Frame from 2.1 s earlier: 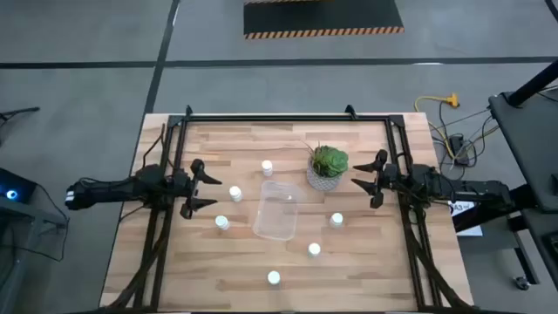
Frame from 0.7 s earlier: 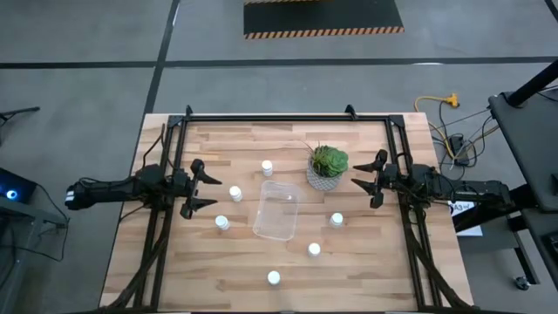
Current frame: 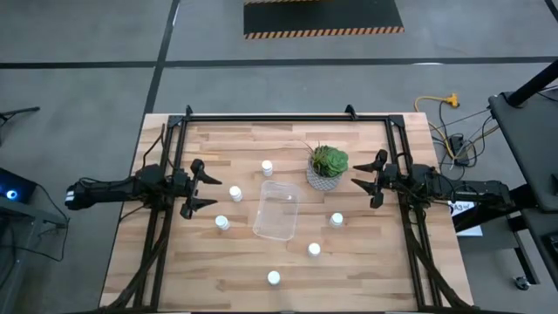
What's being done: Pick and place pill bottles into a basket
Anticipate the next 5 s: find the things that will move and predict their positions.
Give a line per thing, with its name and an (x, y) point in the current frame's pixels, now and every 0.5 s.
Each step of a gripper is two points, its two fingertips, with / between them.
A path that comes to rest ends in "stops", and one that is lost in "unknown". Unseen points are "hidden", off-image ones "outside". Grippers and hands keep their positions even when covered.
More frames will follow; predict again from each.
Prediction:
robot's right gripper: (350, 179)/(352, 168) (350, 179)/(352, 168) (350, 179)/(352, 168) (350, 179)/(352, 168) (351, 178)/(352, 168) (381, 155)/(380, 144) (451, 134)/(443, 123) (493, 89)/(483, 77) (365, 118)/(366, 107) (363, 168)/(363, 155) (355, 199)/(350, 187)

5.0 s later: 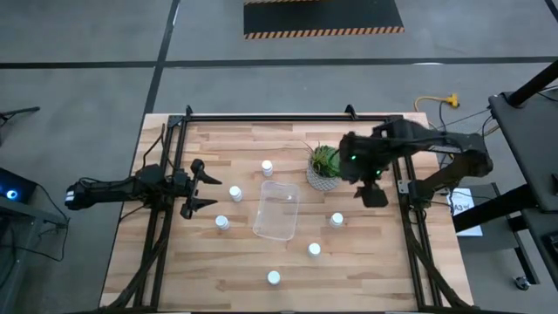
robot's right gripper: (355, 199)/(350, 187) (345, 215)/(338, 204) (339, 218)/(333, 207) (338, 218)/(332, 206) (341, 223)/(331, 205) (342, 226)/(331, 207) (338, 227)/(327, 208) (338, 227)/(328, 209) (338, 228)/(329, 211) (338, 224)/(334, 217) (334, 224)/(331, 217)

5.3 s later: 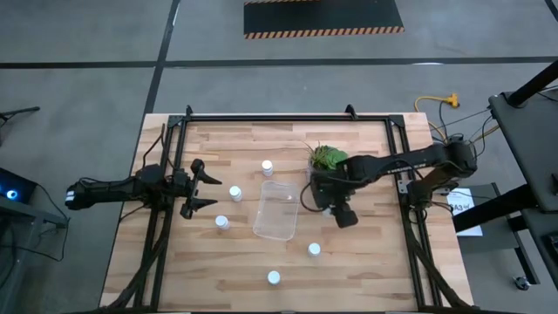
white pill bottle: (328, 209) hidden hidden hidden hidden (288, 199) stops
robot's right gripper: (330, 213)/(327, 205) (306, 205)/(304, 197) (291, 194)/(290, 186) (287, 197)/(287, 190) (288, 200)/(287, 193) (288, 199)/(287, 192) (289, 202)/(288, 189) (292, 201)/(291, 189) (290, 200)/(289, 185) (298, 219)/(297, 198) (304, 243)/(303, 220)

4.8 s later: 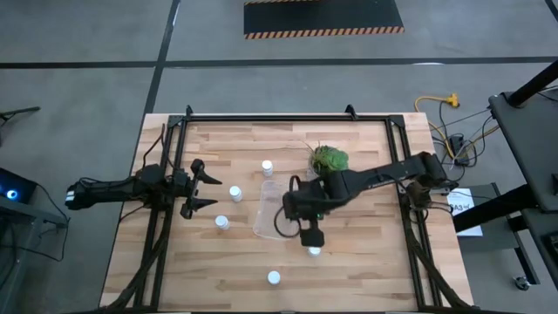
robot's right gripper: (301, 235)/(300, 212) (312, 255)/(310, 232) (312, 258)/(311, 236) (313, 259)/(312, 237) (314, 258)/(313, 238) (313, 258)/(312, 239) (312, 252)/(312, 244) (312, 244)/(312, 235) (306, 226)/(306, 218) (290, 214)/(291, 206) (285, 215)/(285, 207)

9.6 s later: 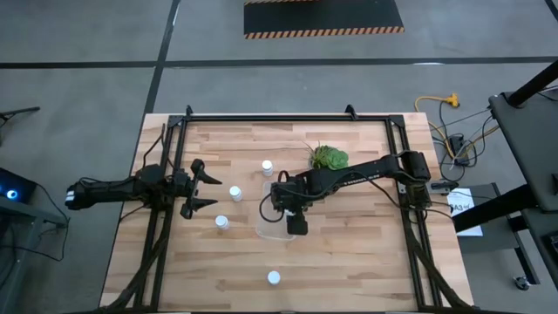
robot's right gripper: (288, 220)/(288, 207) (288, 221)/(287, 206) (277, 227)/(277, 212) (274, 241)/(271, 225) (280, 260)/(274, 243) (282, 268)/(275, 251) (275, 276)/(268, 259) (274, 291)/(265, 275) (272, 288)/(262, 273) stops

